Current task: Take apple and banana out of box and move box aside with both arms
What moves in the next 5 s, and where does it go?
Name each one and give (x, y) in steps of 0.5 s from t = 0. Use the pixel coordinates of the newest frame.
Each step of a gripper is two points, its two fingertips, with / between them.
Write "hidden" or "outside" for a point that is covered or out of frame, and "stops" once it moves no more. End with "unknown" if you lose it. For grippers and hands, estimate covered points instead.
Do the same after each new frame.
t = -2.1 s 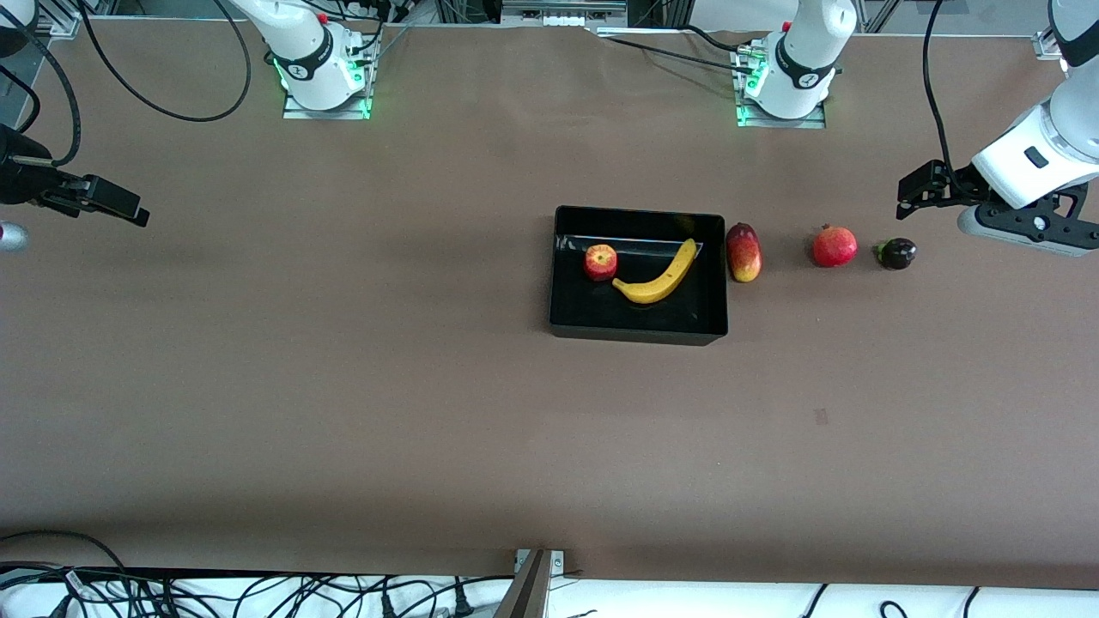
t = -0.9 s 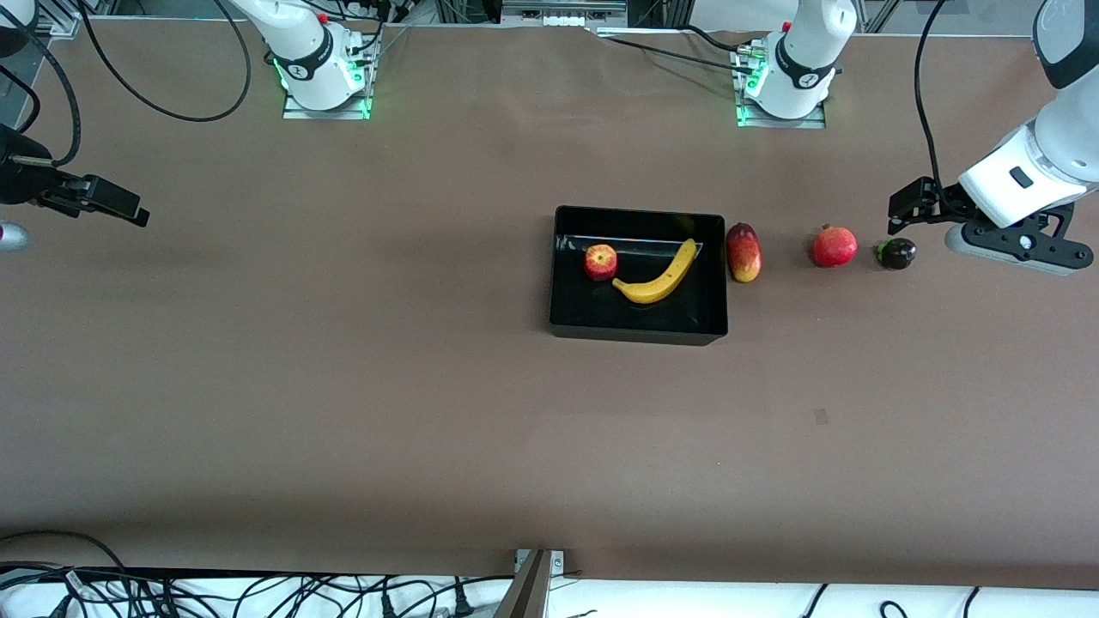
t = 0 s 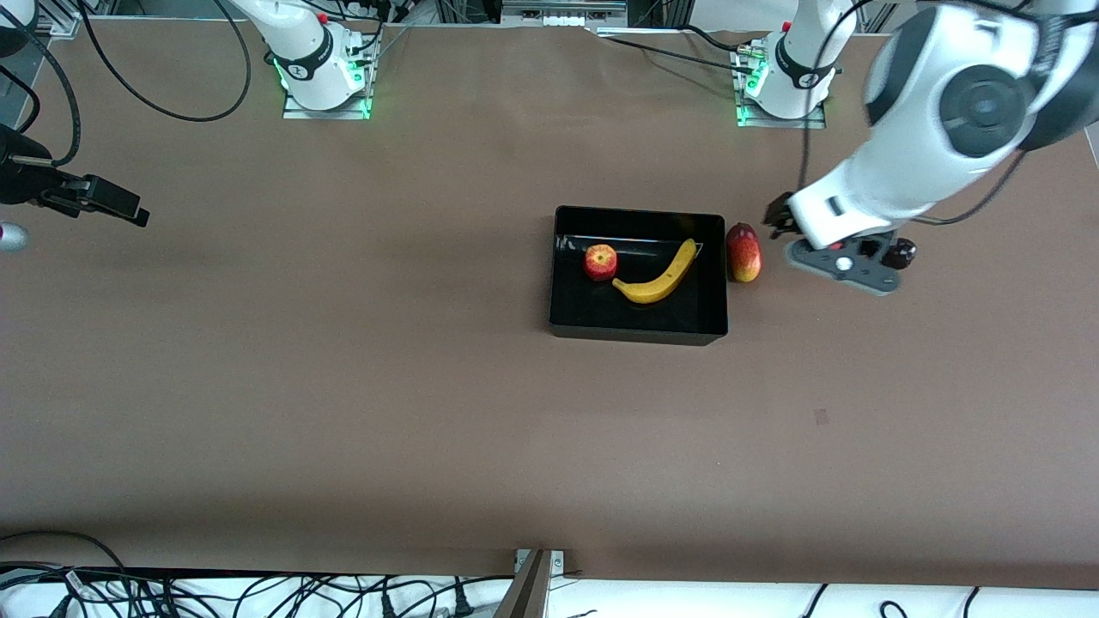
small red apple: (601, 261) (601, 261) (601, 261) (601, 261) hidden hidden hidden (799, 300) (809, 312) (816, 319) (816, 319)
robot's left gripper: (774, 235)/(833, 254) (654, 262)/(706, 272) (591, 260)/(637, 266) (573, 260)/(616, 267) (577, 262)/(614, 269) (587, 260)/(616, 265) (642, 266)/(675, 269) (762, 290)/(793, 299) (802, 317)/(830, 330) (795, 316)/(826, 332) (794, 303)/(837, 326)

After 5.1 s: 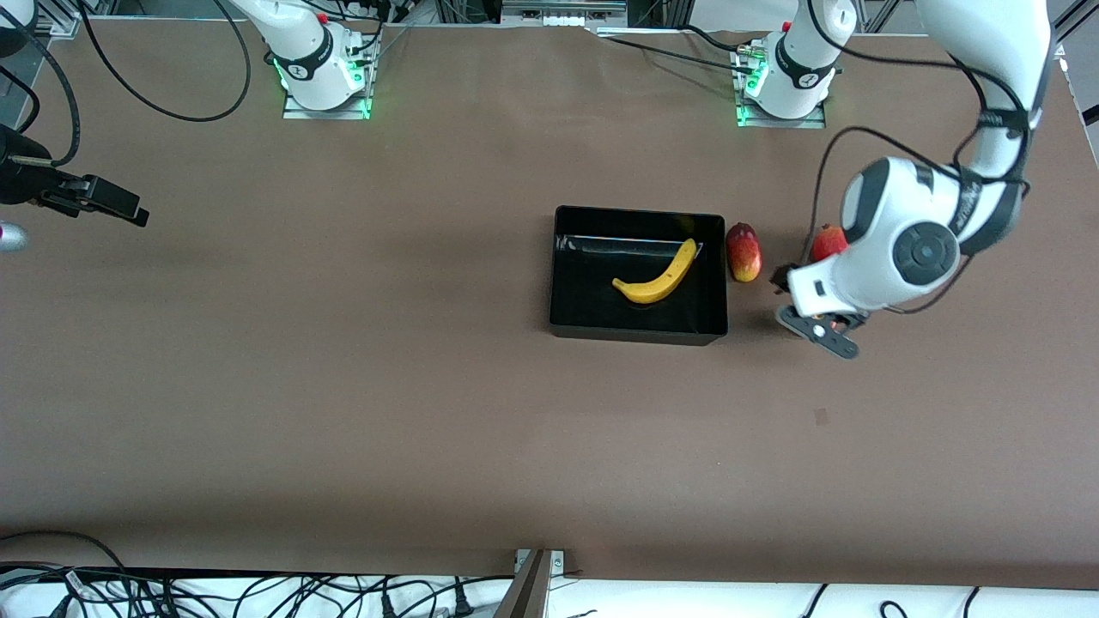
yellow banana: (663, 278) (663, 278) (663, 278) (663, 278) (662, 279) (660, 281) (678, 274) (733, 276) (826, 305) (855, 336) (862, 351)
robot's left gripper: (780, 291)/(824, 316) (687, 247)/(725, 278) (657, 254)/(689, 284) (646, 262)/(677, 291) (649, 269)/(671, 290) (660, 283)/(661, 283) (683, 275)/(683, 275) (735, 270)/(735, 270) (832, 305)/(832, 305) (863, 344)/(863, 344) (860, 355)/(860, 355)
robot's right gripper: (81, 211)/(143, 220) (81, 211)/(143, 220) (81, 211)/(143, 220) (81, 211)/(143, 220) (81, 211)/(143, 220) (81, 211)/(143, 220) (81, 211)/(143, 220) (81, 211)/(143, 220) (122, 216)/(185, 219) (337, 248)/(393, 244) (509, 247)/(558, 246)

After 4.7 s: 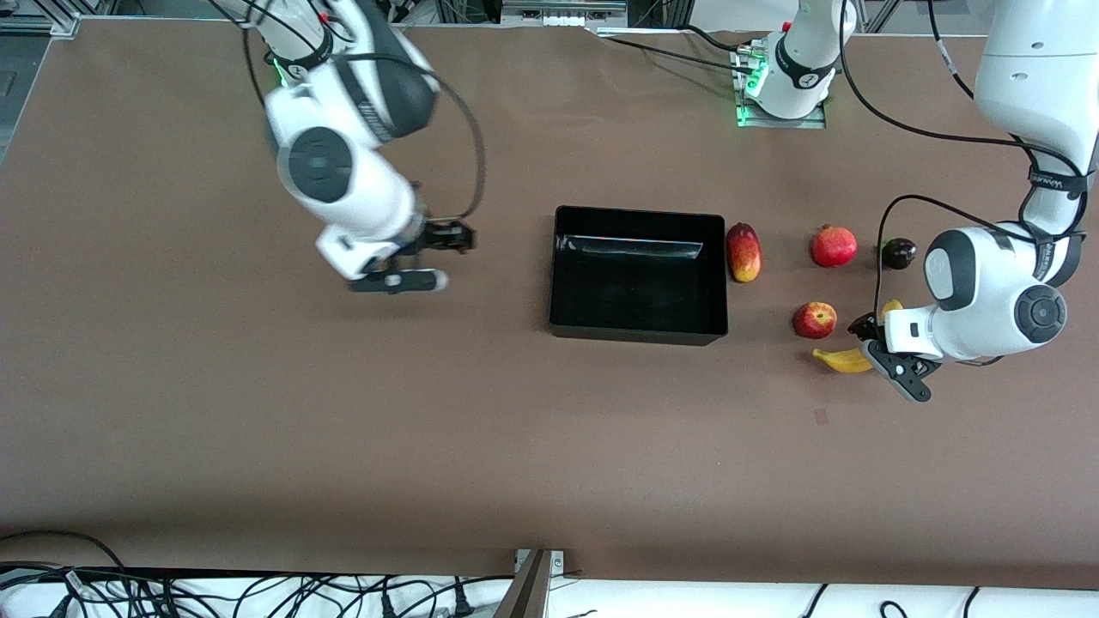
black plastic box: (639, 275) (639, 275) (639, 275) (631, 282) (528, 290) (376, 295) (336, 286) (313, 276) (319, 276) stops
robot's left gripper: (863, 349)/(863, 349) (858, 354)/(860, 356) (858, 354)/(887, 375) (854, 333)/(897, 350) (885, 298)/(935, 320) (906, 212)/(964, 243) (909, 174)/(981, 198) (897, 188)/(967, 205) (880, 213)/(949, 226) stops
robot's right gripper: (401, 249)/(455, 247) (526, 260)/(573, 259) (552, 266)/(576, 265) (551, 275)/(553, 275) (447, 282)/(449, 282) (285, 291)/(287, 291) (230, 277)/(232, 277) (237, 274)/(239, 274) (208, 268)/(239, 266) (118, 223)/(175, 218) (68, 220)/(136, 216)

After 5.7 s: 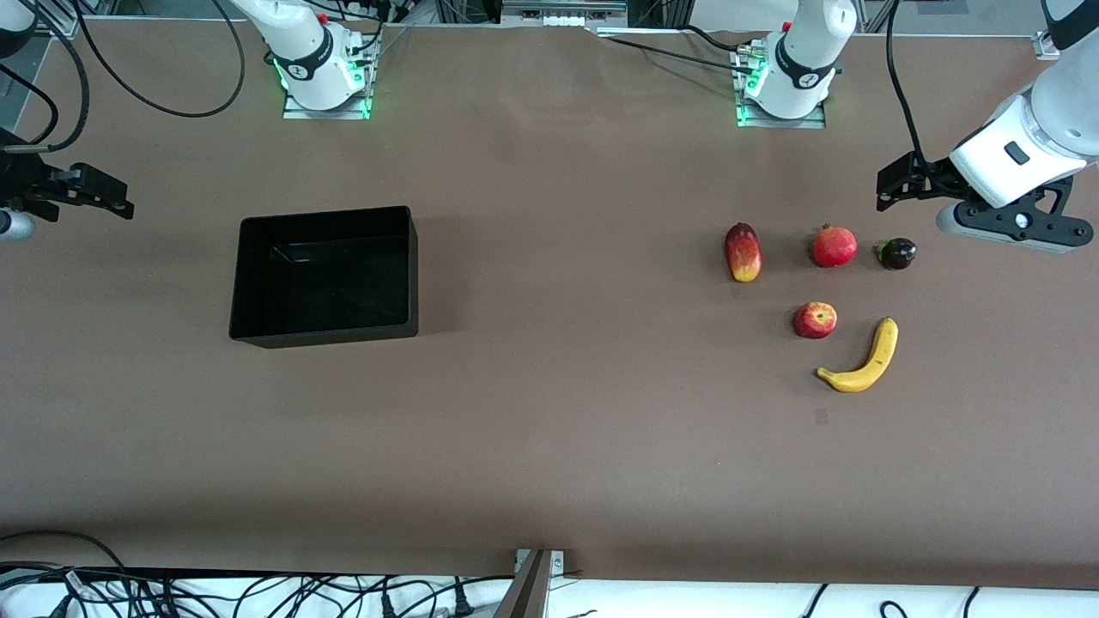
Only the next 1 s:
robot's right gripper: (60, 215)/(129, 212) (37, 210)/(107, 210) (41, 208)/(111, 208)

